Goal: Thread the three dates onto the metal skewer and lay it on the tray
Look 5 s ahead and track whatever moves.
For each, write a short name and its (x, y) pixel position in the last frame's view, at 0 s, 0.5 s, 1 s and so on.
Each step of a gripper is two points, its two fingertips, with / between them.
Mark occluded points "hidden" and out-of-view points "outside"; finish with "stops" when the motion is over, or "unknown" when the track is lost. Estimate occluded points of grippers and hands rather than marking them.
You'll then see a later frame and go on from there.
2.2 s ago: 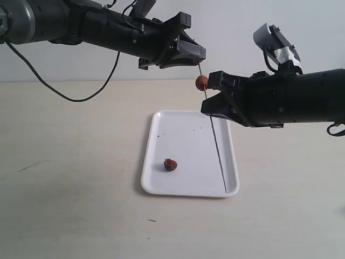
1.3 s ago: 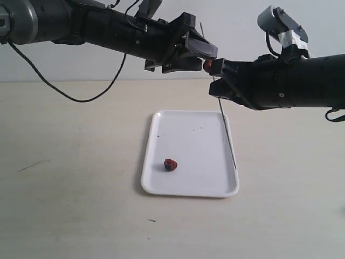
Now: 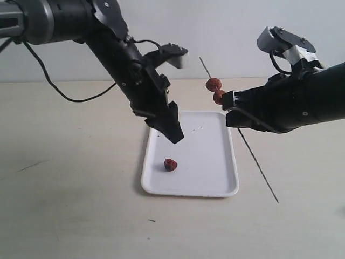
thin metal skewer: (239, 129) (243, 133) (243, 133) (243, 133) (243, 133) (243, 133) (243, 133) (243, 133) (243, 133) (246, 130) (246, 130)
reddish-brown date: (220, 97) (222, 101) (222, 101) (222, 101) (222, 101) (222, 101) (222, 101) (222, 101) (222, 101) (219, 105) (215, 112)
reddish-brown date: (213, 85) (214, 89) (214, 89) (214, 89) (214, 89) (214, 89) (214, 89) (214, 89) (214, 89) (207, 93) (201, 103)
robot's left gripper: (170, 127)/(180, 139) (170, 146)/(179, 163) (157, 162)/(169, 178) (163, 163)/(175, 179) (168, 157)/(180, 172) (167, 160)/(181, 175) (169, 163)/(178, 173) (170, 161)/(180, 170) (173, 165)/(180, 171) (157, 105)/(163, 103) (146, 94)/(152, 89)
robot's right gripper: (226, 121)/(227, 121) (230, 125)/(231, 125) (229, 125)/(230, 125) (229, 125)/(230, 125) (230, 125)/(231, 125) (230, 125)/(231, 125) (230, 125)/(231, 125) (230, 125)/(231, 125) (230, 125)/(231, 125) (234, 130)/(235, 130) (238, 131)/(238, 130)

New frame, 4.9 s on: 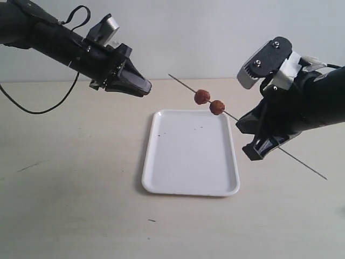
thin metal skewer: (248, 127) (238, 141) (242, 125) (232, 128) (230, 120) (229, 117) (233, 112) (230, 110) (225, 109) (227, 109) (226, 106)
reddish-brown date: (217, 107) (210, 131) (218, 113) (210, 116) (209, 107) (208, 104) (213, 100) (211, 99) (206, 100) (209, 100) (207, 98)
reddish-brown date: (202, 97) (195, 124) (203, 104) (195, 107) (195, 97) (194, 94) (198, 89) (196, 89) (191, 91) (194, 92) (192, 89)
dark red date: hidden hidden hidden hidden (155, 69) (158, 59) (156, 63) (156, 65) (156, 65) (155, 65) (154, 67)
robot's left gripper: (146, 94)/(152, 91) (146, 92)/(152, 87) (149, 88)/(154, 82) (155, 77)/(160, 70) (156, 75)/(161, 68) (161, 63)/(164, 55) (158, 71)/(162, 63) (158, 71)/(162, 63) (158, 71)/(162, 64) (157, 72)/(161, 64) (155, 75)/(160, 67)
robot's right gripper: (239, 127)/(239, 127) (234, 143)/(234, 143) (239, 129)/(240, 128) (231, 134)/(231, 133) (230, 125)/(230, 124) (227, 122)/(227, 121) (233, 115)/(233, 114) (230, 117)/(230, 117) (226, 115)/(226, 114) (229, 115)/(229, 114) (226, 111)/(227, 110)

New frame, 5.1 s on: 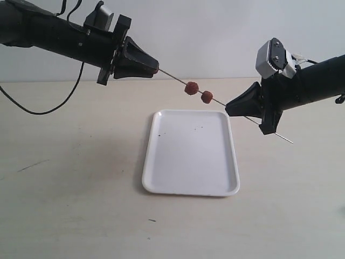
thin metal skewer: (225, 106) (224, 96) (215, 92) (216, 88) (224, 79) (230, 103) (205, 127) (199, 142) (194, 150) (187, 162) (187, 162)
reddish-brown date: (207, 97) (204, 89) (197, 84) (197, 78) (207, 66) (212, 87) (190, 101) hidden hidden hidden (187, 140)
reddish-brown date: (191, 88) (188, 80) (181, 74) (183, 69) (195, 56) (204, 78) (187, 96) (194, 110) hidden hidden (187, 130)
dark red date: (154, 68) (159, 66) (171, 70) (173, 62) (188, 49) (199, 72) (183, 92) (193, 106) (191, 114) (187, 123) (187, 123)
robot's left gripper: (155, 75)/(160, 67) (162, 73)/(166, 66) (174, 76)/(178, 68) (169, 82)/(184, 60) (164, 73)/(166, 71) (154, 80)/(154, 80) (97, 78)/(97, 78) (60, 80)/(61, 80) (60, 80)/(60, 80) (60, 80)/(60, 80) (24, 67)/(24, 67)
robot's right gripper: (226, 111)/(226, 110) (224, 101)/(224, 100) (217, 97)/(217, 97) (216, 94)/(216, 93) (223, 83)/(224, 82) (228, 105)/(229, 104) (197, 125)/(198, 125) (195, 136)/(196, 136) (193, 145)/(194, 145) (181, 147)/(200, 152) (198, 111)/(215, 112)

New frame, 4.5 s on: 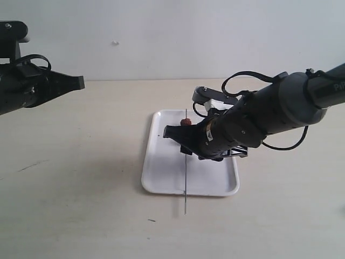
robot's left gripper: (60, 80)/(60, 80) (24, 67)/(24, 67) outside outside outside outside outside outside outside outside outside
robot's right gripper: (181, 147)/(200, 152) (198, 111)/(215, 112) (222, 82)/(223, 82) (238, 47)/(238, 47) (322, 31)/(323, 30) outside outside outside outside outside outside

